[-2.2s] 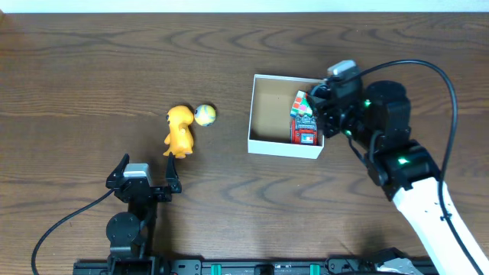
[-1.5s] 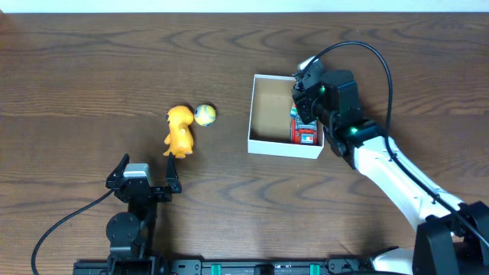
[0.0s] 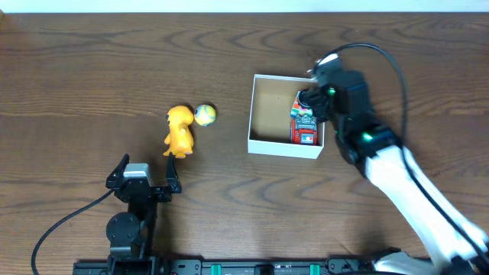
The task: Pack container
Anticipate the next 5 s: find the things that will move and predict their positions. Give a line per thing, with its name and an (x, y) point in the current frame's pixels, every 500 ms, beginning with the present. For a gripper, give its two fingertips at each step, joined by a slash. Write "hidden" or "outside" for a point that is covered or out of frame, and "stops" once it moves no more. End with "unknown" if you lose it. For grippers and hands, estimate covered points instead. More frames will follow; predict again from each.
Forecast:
robot's right gripper: (317, 86)/(343, 76) (395, 96)/(432, 95) (375, 111)/(407, 109) (362, 118)/(393, 115) (358, 120)/(391, 117) (352, 124)/(389, 121) (352, 118)/(392, 115) stops

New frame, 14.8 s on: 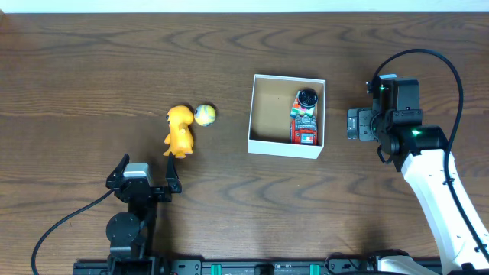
orange animal toy: (180, 132) (180, 132) (180, 132) (180, 132) (180, 132) (180, 132) (180, 132) (180, 132) (180, 132) (174, 130) (170, 110)
robot's left gripper: (128, 155)/(169, 154) (128, 155)/(169, 154) (128, 155)/(169, 154) (128, 155)/(169, 154) (142, 161)/(179, 160) (120, 143)/(165, 141) (129, 136)/(172, 135) (148, 133)/(185, 130) (167, 136)/(200, 139) (169, 141)/(181, 142) (170, 122)/(181, 123)

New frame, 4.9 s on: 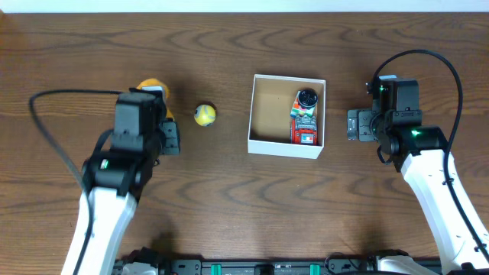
orange animal toy: (155, 111) (225, 105) (276, 102) (274, 110) (280, 118) (275, 113) (272, 108) (274, 109) (276, 127) (277, 131) (277, 131)
robot's left gripper: (159, 123)/(171, 124) (242, 119)/(251, 124) (274, 112)/(281, 116) (267, 121)/(273, 125) (278, 133)/(285, 137) (269, 123)/(277, 126) (266, 119)/(278, 123) (263, 119)/(285, 125) (258, 112)/(288, 121) (181, 106)/(221, 105) (174, 100)/(210, 94)

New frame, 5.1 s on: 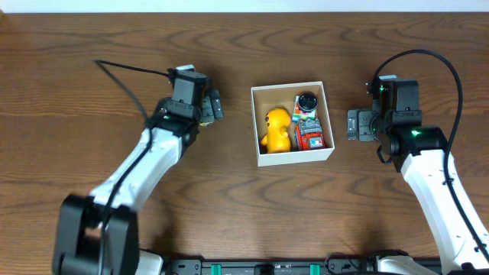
yellow patterned ball: (205, 115) hidden (208, 93) (260, 115) (291, 110) hidden hidden (264, 102) stops
robot's left gripper: (178, 102)/(213, 98) (193, 110)/(207, 109) (193, 93)/(206, 92) (256, 109)/(268, 114) (292, 100)/(302, 105) (283, 97)/(292, 101) (262, 87)/(294, 100) (239, 72)/(277, 83) (116, 66)/(167, 56) (93, 78)/(144, 64) (93, 78)/(144, 64)

